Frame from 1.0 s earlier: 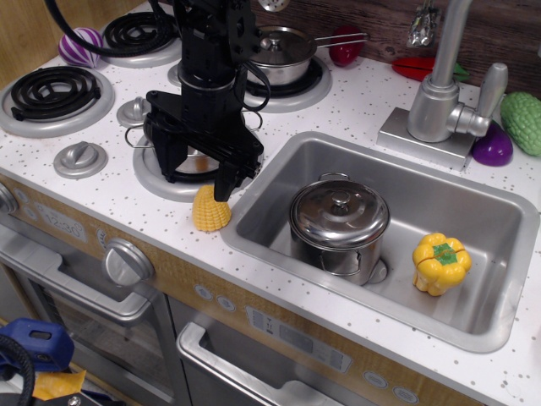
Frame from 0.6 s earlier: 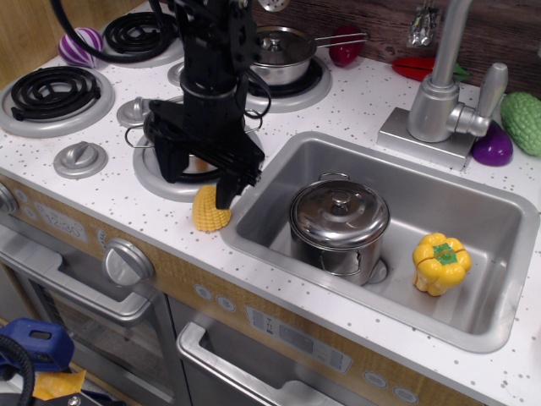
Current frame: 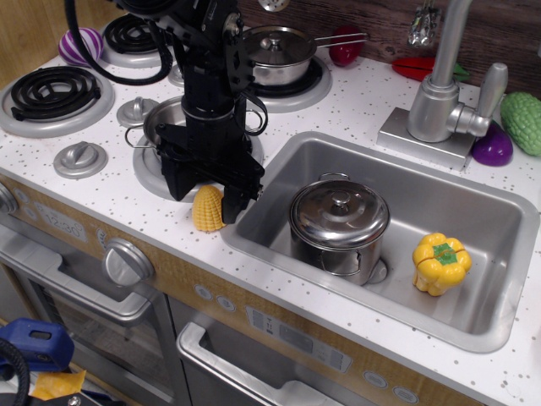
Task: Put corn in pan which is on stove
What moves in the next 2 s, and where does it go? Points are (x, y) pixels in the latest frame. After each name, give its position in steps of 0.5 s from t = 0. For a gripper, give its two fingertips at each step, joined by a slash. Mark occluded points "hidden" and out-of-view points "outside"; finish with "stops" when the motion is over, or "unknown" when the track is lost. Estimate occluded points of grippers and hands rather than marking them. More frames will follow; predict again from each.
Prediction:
yellow toy corn: (211, 209) (209, 200) (190, 155) (202, 91) (200, 107)
black robot gripper: (178, 199)/(228, 223) (186, 195)/(220, 211) (172, 145)/(203, 164) (184, 79)/(210, 103) (181, 96)/(206, 118)

